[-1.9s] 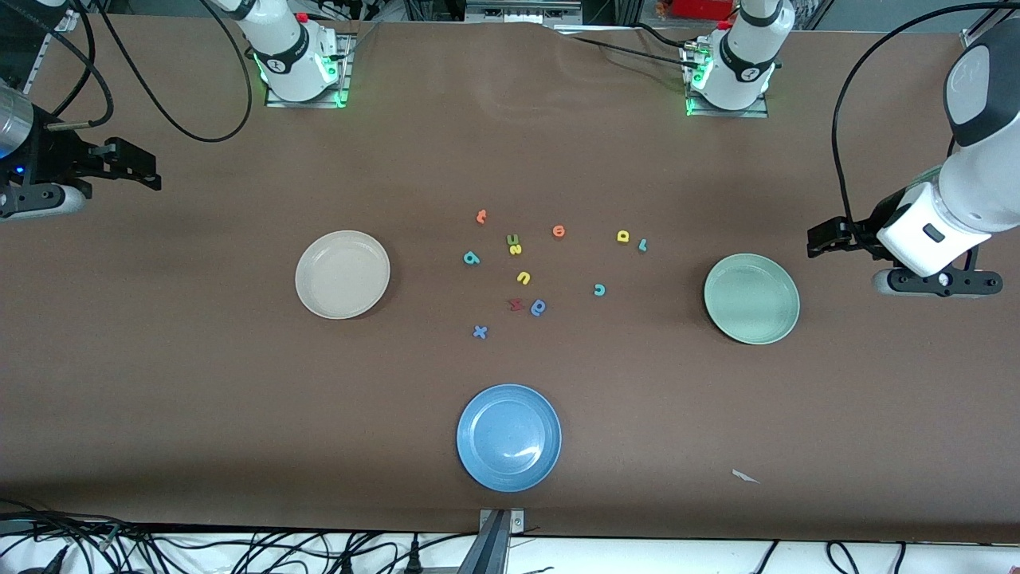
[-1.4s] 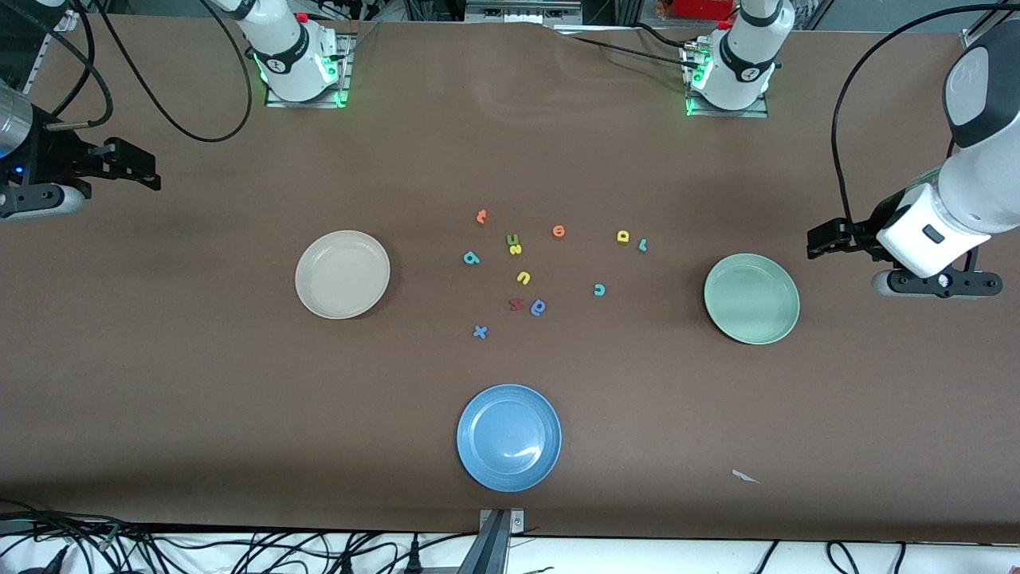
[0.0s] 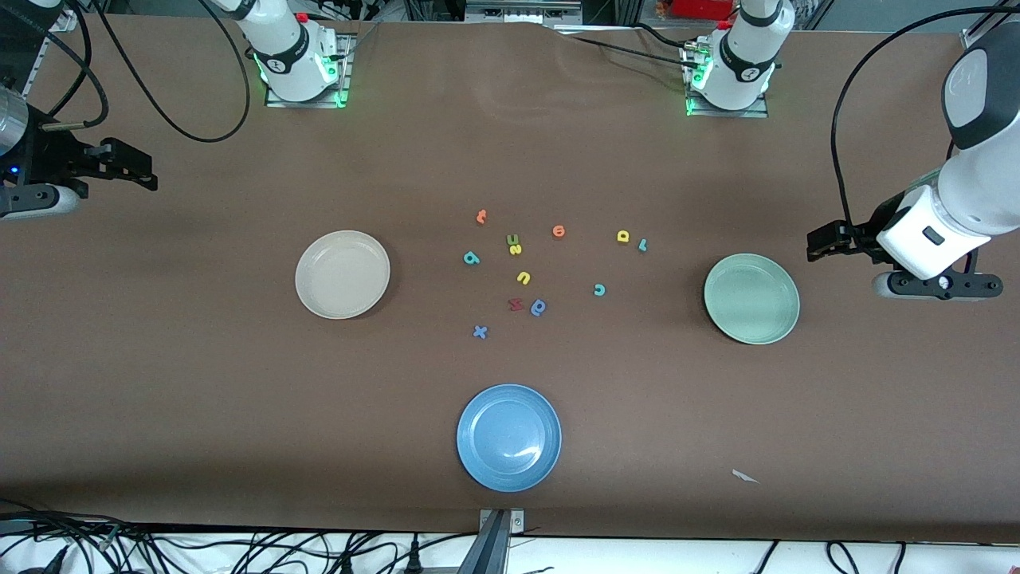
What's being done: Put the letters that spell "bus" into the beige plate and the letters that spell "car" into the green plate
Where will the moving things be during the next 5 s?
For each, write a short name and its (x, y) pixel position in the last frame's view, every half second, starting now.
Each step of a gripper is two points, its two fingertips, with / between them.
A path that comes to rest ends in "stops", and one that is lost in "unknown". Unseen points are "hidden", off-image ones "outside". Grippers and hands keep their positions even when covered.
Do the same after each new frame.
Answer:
robot's left gripper: (810, 255)/(869, 257) (804, 254)/(863, 257) (767, 251)/(825, 254) (714, 245)/(764, 249) (661, 247)/(707, 248) (630, 252)/(672, 251) (635, 246)/(659, 246) (629, 243)/(653, 243) stops
robot's right gripper: (94, 193)/(156, 186) (95, 193)/(157, 186) (109, 195)/(169, 187) (114, 196)/(175, 187) (128, 200)/(188, 196) (165, 198)/(225, 197) (211, 228)/(265, 227) (301, 258)/(351, 259) (381, 270)/(427, 271) (419, 249)/(461, 252) (433, 250)/(474, 255)

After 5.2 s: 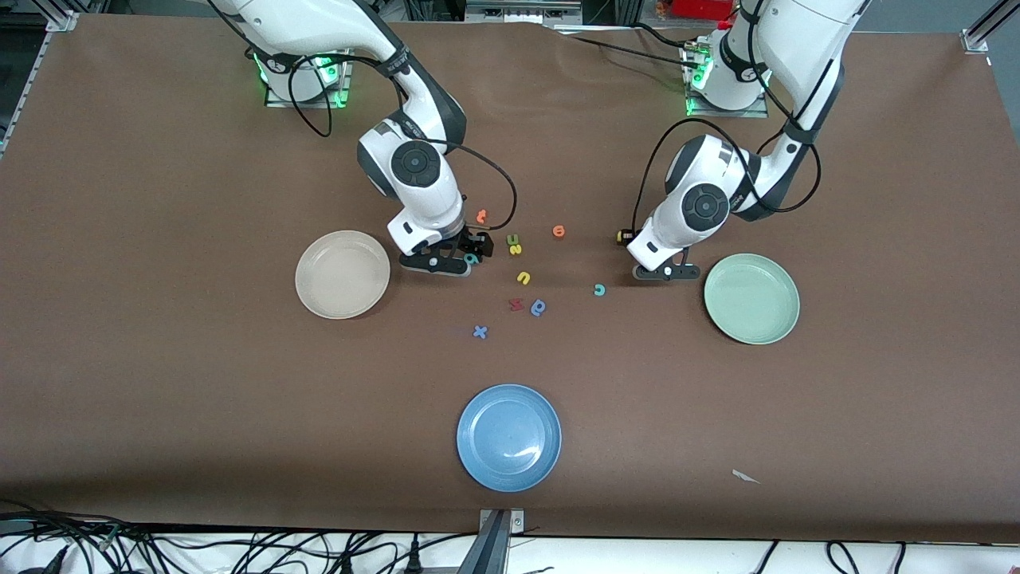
robot's left gripper: (632, 244)/(651, 244) (633, 244)/(649, 244) (638, 244)/(644, 244) (643, 250)/(648, 250) (692, 257)/(698, 257) (747, 274)/(753, 274) (736, 279)/(751, 280) (721, 284)/(754, 287) (656, 263)/(698, 262) (619, 248)/(658, 245) (611, 235)/(644, 231)
robot's right gripper: (438, 254)/(478, 259) (451, 254)/(490, 261) (450, 258)/(489, 264) (453, 257)/(490, 263) (455, 258)/(490, 263) (456, 259)/(489, 264) (459, 261)/(485, 265) (464, 263)/(481, 265) (465, 263)/(481, 265) (420, 270)/(438, 273) (342, 257)/(360, 257)

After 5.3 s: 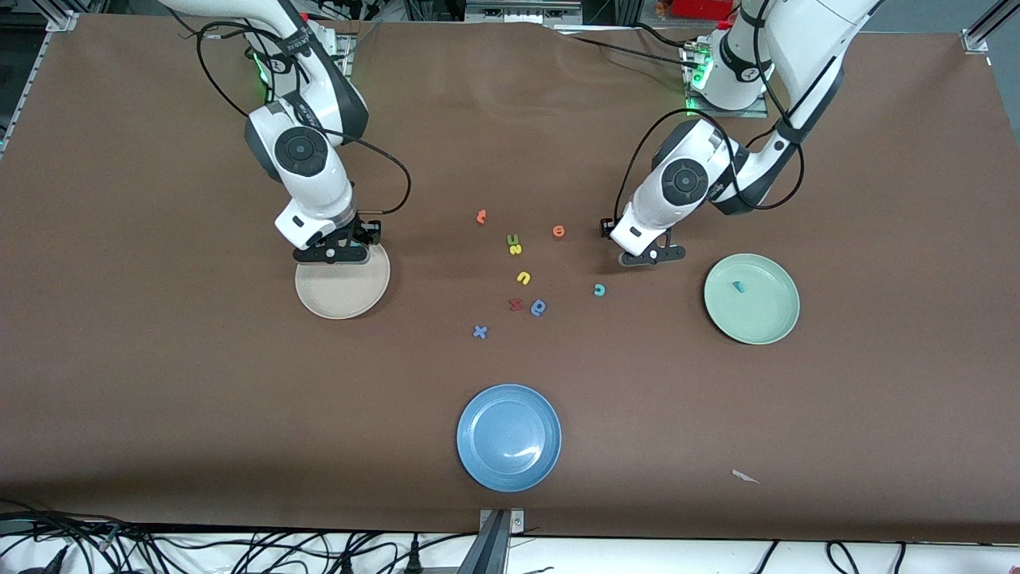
robot's left gripper: (608, 235)/(636, 232) (611, 234)/(639, 231) (611, 236)/(634, 232) (616, 235)/(628, 233) (616, 235)/(627, 233) (623, 246)/(634, 244) (663, 266)/(675, 265) (732, 276)/(745, 276) (772, 277)/(785, 279) (767, 276)/(782, 277) (752, 285)/(787, 289)
robot's right gripper: (338, 249)/(364, 249) (359, 244)/(401, 245) (439, 224)/(478, 228) (470, 232)/(509, 238) (488, 235)/(525, 247) (486, 243)/(522, 255) (491, 242)/(526, 254) (499, 247)/(521, 255) (504, 250)/(516, 254) (503, 252)/(514, 255) (445, 265)/(457, 268)

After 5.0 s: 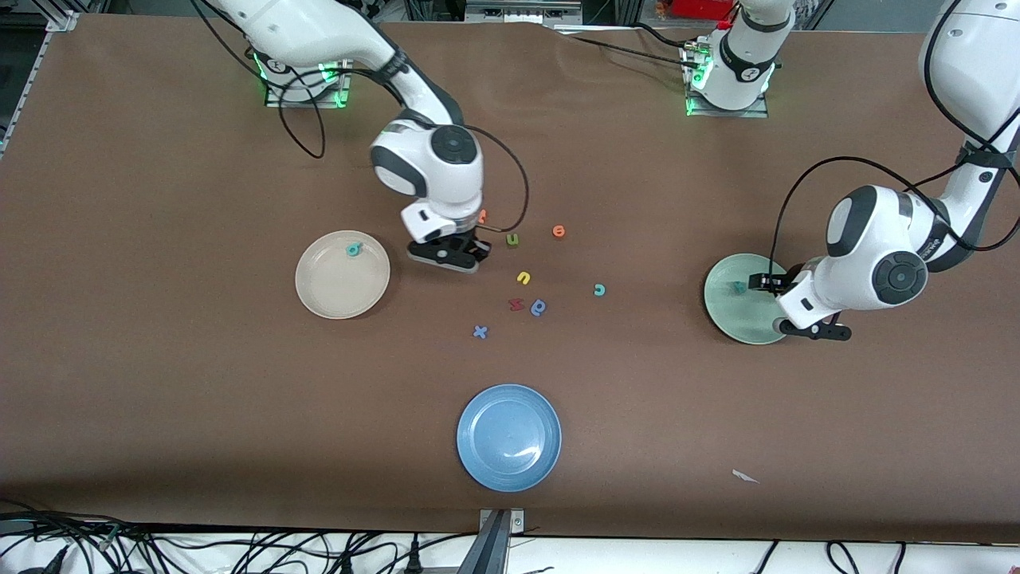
robot's left gripper: (753, 285)/(788, 289) (695, 289)/(731, 289) (617, 283)/(654, 276) (583, 289)/(617, 278) (584, 289)/(612, 280) (585, 286)/(608, 279) (588, 287)/(606, 281) (592, 285)/(599, 283) (596, 291)/(603, 289) (636, 295)/(642, 294) (715, 282)/(722, 281)
robot's right gripper: (447, 265)/(459, 268) (365, 260)/(378, 261) (350, 257)/(376, 259) (364, 255)/(404, 260) (426, 254)/(463, 265) (443, 262)/(479, 277) (443, 262)/(478, 278) (443, 262)/(478, 278) (445, 263)/(480, 278) (467, 263)/(501, 281) (494, 259)/(525, 278)

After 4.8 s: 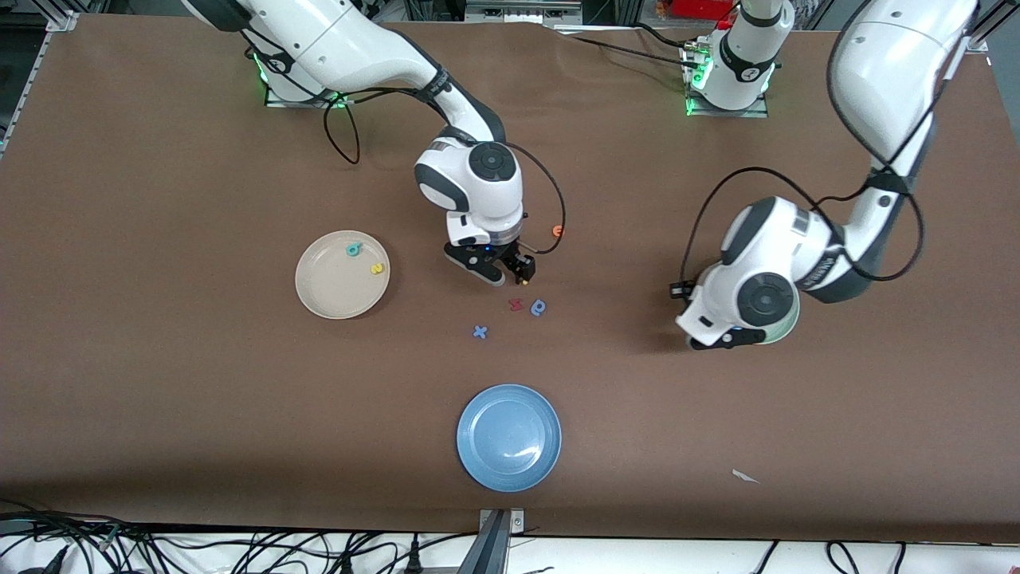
robot's left gripper: (691, 284)/(698, 283) (750, 279)/(757, 279) (759, 276)/(765, 276) (749, 277)/(774, 278) (756, 288)/(803, 291) (802, 274)/(858, 274) (821, 260)/(883, 260) (806, 258)/(867, 257) (809, 258)/(868, 252) (809, 265)/(867, 260) (817, 258)/(876, 255)
robot's right gripper: (486, 262)/(517, 281) (499, 261)/(529, 280) (501, 264)/(530, 283) (505, 269)/(527, 283) (513, 276)/(522, 281) (499, 281)/(509, 287) (418, 272)/(430, 276) (337, 257)/(351, 259) (310, 248)/(351, 254) (261, 222)/(315, 228) (172, 197)/(234, 197)

